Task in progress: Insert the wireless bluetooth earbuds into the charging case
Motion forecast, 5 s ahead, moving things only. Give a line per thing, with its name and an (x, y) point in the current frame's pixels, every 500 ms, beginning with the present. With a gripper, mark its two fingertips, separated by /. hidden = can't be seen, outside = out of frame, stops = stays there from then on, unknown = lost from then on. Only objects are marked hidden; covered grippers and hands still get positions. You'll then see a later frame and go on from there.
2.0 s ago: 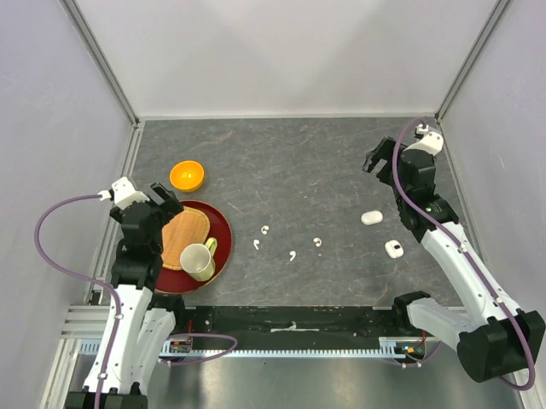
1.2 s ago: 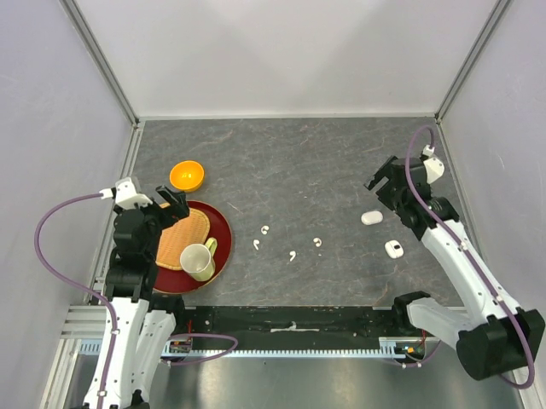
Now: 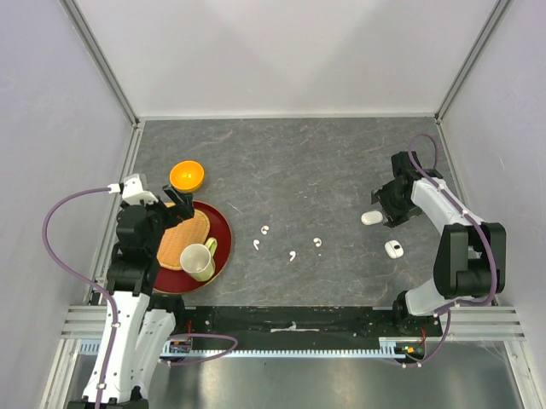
white oval charging case: (372, 218) (372, 218) (373, 219) (374, 220) (374, 220) (375, 221) (375, 221) (375, 221) (372, 222) (365, 204) (348, 191)
robot's left gripper: (163, 203)/(189, 194) (165, 204)/(191, 195) (167, 204)/(193, 195) (169, 204)/(194, 196) (170, 204)/(195, 196) (169, 204)/(195, 196) (170, 204)/(196, 196) (172, 204)/(197, 196) (177, 194)/(202, 192) (198, 194)/(219, 196) (249, 198)/(270, 205)
robot's right gripper: (375, 205)/(386, 224) (373, 210)/(383, 228) (373, 213)/(381, 228) (373, 214)/(381, 228) (375, 199)/(389, 222) (370, 208)/(384, 230) (373, 211)/(383, 228) (374, 215)/(383, 230) (374, 218)/(380, 228) (368, 192)/(373, 203) (348, 178)/(350, 188)

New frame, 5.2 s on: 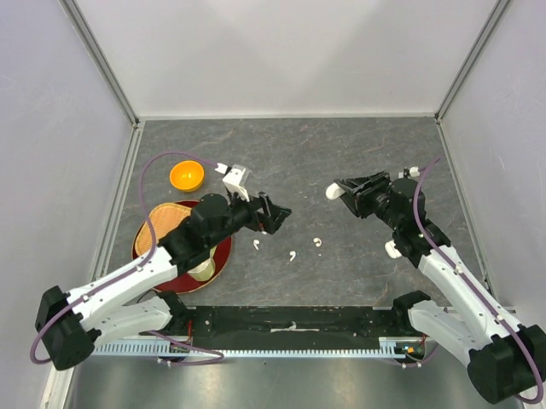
white oval charging case: (335, 190) (326, 195) (322, 197) (323, 197) (324, 196) (324, 195) (305, 192) (292, 197) (292, 203) stops
robot's left gripper: (267, 201)/(289, 209) (297, 198)/(321, 209) (307, 196)/(328, 205) (316, 197)/(332, 205) (319, 197)/(331, 203) (323, 196)/(328, 198) (320, 199)/(324, 202) (284, 194)/(287, 198) (291, 204)/(294, 209) stops
robot's right gripper: (338, 181)/(339, 191) (328, 186)/(329, 198) (324, 189)/(325, 200) (324, 189)/(324, 201) (323, 189)/(324, 201) (324, 188)/(324, 200) (319, 179)/(323, 202) (299, 180)/(308, 197) (297, 186)/(303, 201) (293, 196)/(299, 211) (294, 196)/(296, 209)

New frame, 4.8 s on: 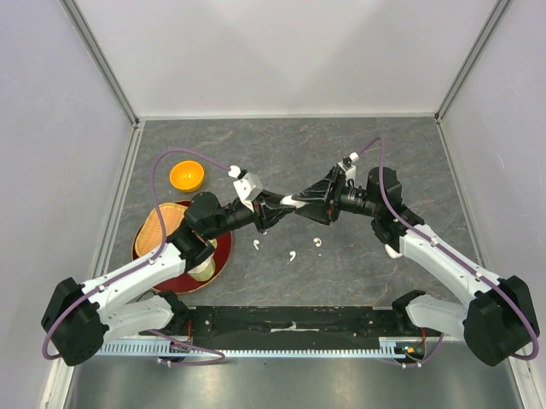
robot's left gripper: (292, 200)/(295, 206) (293, 200)/(296, 205) (291, 196)/(298, 208) (283, 202)/(293, 219) (285, 197)/(293, 213) (292, 194)/(299, 209) (296, 197)/(302, 209) stops

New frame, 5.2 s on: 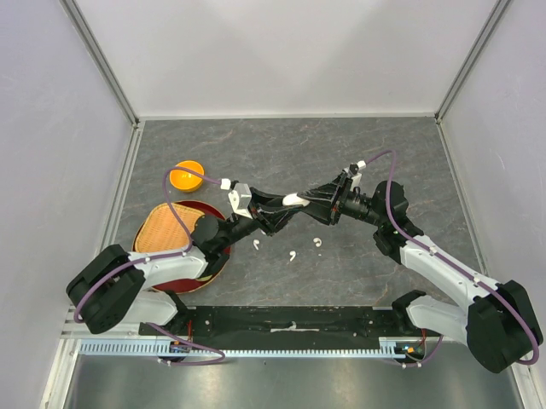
white oval charging case: (296, 200) (296, 200) (295, 199) (283, 200) (274, 208) (267, 216) (269, 219) (268, 219) (267, 218) (266, 219) (261, 219)
robot's left gripper: (299, 198)/(302, 205) (300, 198)/(303, 204) (300, 197)/(303, 203) (287, 199)/(290, 205) (269, 207)/(272, 213) (272, 215)/(275, 222) (274, 218)/(276, 226) (273, 216)/(275, 223) (273, 217)/(275, 224) (272, 221)/(275, 228) (266, 221)/(269, 228)
robot's right gripper: (298, 196)/(297, 206) (298, 196)/(297, 206) (299, 195)/(298, 205) (302, 182)/(309, 196) (299, 195)/(315, 193) (274, 219)/(293, 208) (273, 219)/(293, 208) (272, 222)/(291, 210) (271, 219)/(291, 209) (264, 212)/(284, 204) (266, 204)/(285, 196)

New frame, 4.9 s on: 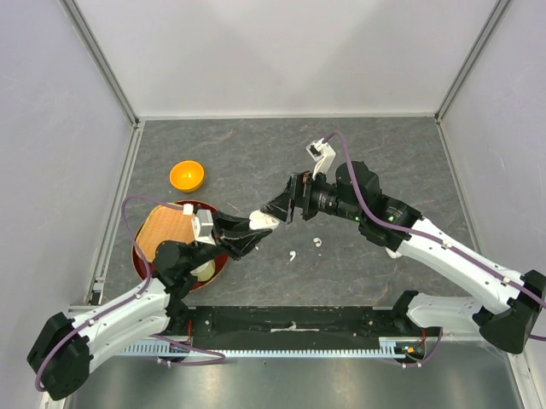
white oval charging case: (264, 221) (254, 214) (246, 211) (247, 211) stops
white earbud: (317, 242) (317, 242) (317, 242) (317, 242) (317, 242) (317, 242) (317, 242) (315, 241) (314, 241) (313, 241) (309, 231)
robot's left gripper: (268, 221)/(270, 228) (258, 216)/(262, 222) (250, 213)/(254, 219) stops
robot's right gripper: (263, 207)/(283, 199) (292, 181)/(311, 182) (307, 198)/(329, 201) (312, 213)/(331, 216) (324, 233)/(336, 234) (322, 238)/(333, 238) (319, 239)/(328, 239) (316, 239)/(323, 239) (314, 239)/(316, 239) (314, 240)/(314, 240) (312, 231)/(312, 231)

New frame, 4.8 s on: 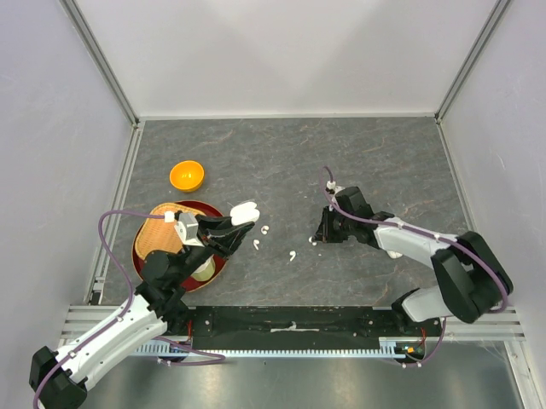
white oval charging case: (245, 213) (255, 221) (265, 230) (270, 233) (272, 234) (272, 233) (272, 233) (271, 232) (270, 228) (266, 228) (258, 226)
white earbud: (312, 241) (301, 217) (289, 228) (284, 233) (282, 233) (280, 233) (279, 233) (277, 231) (276, 227) (274, 227) (267, 226)
robot's left gripper: (249, 215)/(253, 221) (258, 224)/(262, 231) (269, 232)/(271, 240) (273, 235)/(274, 243) (275, 236)/(276, 244) (275, 236)/(276, 244) (276, 236)/(277, 244) (275, 234)/(276, 242) (273, 230)/(275, 238) (271, 230)/(273, 238) (258, 228)/(261, 236)
robot's right gripper: (314, 239)/(314, 239) (304, 212)/(304, 212) (293, 224)/(293, 224) (287, 232)/(287, 232) (285, 232)/(285, 232) (284, 233)/(284, 233) (282, 233)/(282, 233) (281, 233)/(281, 231) (281, 234)/(282, 226) (287, 222)/(290, 206) (307, 168)/(325, 162)

